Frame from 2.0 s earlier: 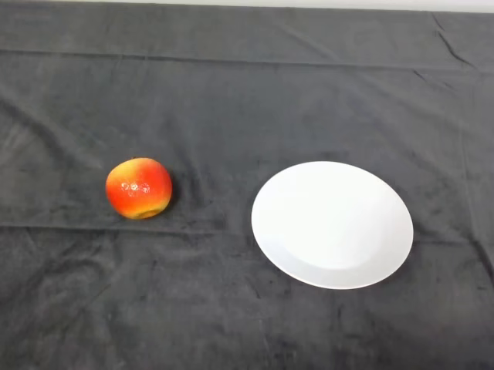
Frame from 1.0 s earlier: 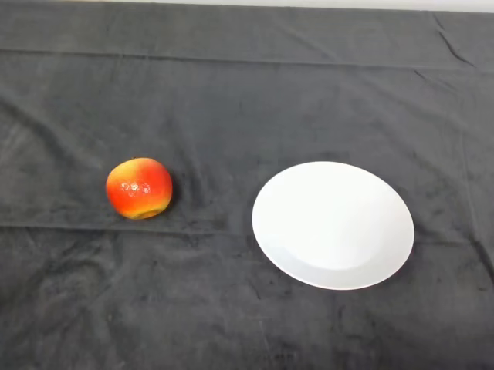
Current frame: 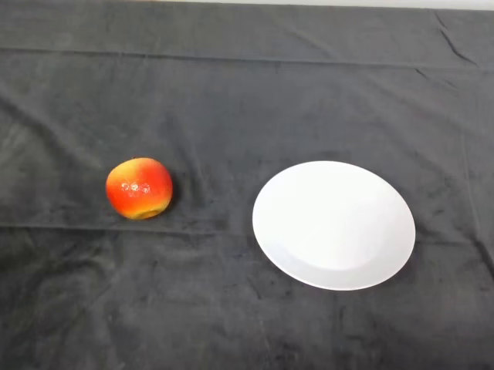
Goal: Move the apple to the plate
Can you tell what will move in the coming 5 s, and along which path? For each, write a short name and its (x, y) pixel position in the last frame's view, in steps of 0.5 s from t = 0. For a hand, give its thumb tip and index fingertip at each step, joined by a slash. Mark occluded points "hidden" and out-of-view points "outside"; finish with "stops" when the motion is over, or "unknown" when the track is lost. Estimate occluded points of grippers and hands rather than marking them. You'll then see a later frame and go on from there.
red and yellow apple: (139, 188) (139, 188) (139, 188) (139, 188) (139, 188) (147, 189) (154, 187) (201, 115) (251, 155) (310, 184) (332, 212)
black robot hand: outside (72, 260)/(0, 143) (128, 264)/(30, 120) (171, 246)/(90, 100) (179, 249)/(105, 117) (184, 211)/(168, 146) (189, 210)/(178, 149) (235, 150)/(232, 70) (283, 193)/(286, 115) (338, 224)/(350, 149) (357, 253)/(374, 182)

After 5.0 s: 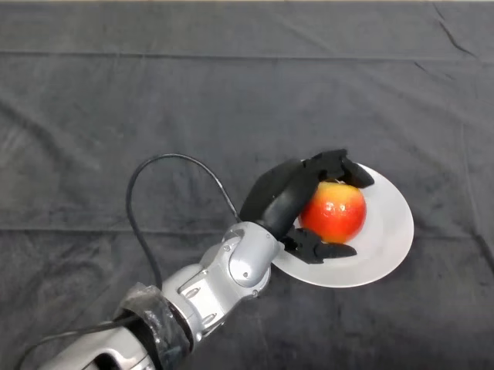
red and yellow apple: (332, 212) (333, 213) (361, 218) (330, 214) (311, 203) (323, 205) (330, 215) (330, 214) (316, 208) (318, 208) (329, 210)
black robot hand: (357, 253)/(374, 182) (356, 253)/(376, 180) (356, 276)/(359, 123) (332, 259)/(340, 87) (252, 251)/(225, 77) (168, 240)/(96, 60) (48, 242)/(0, 96) outside outside outside outside

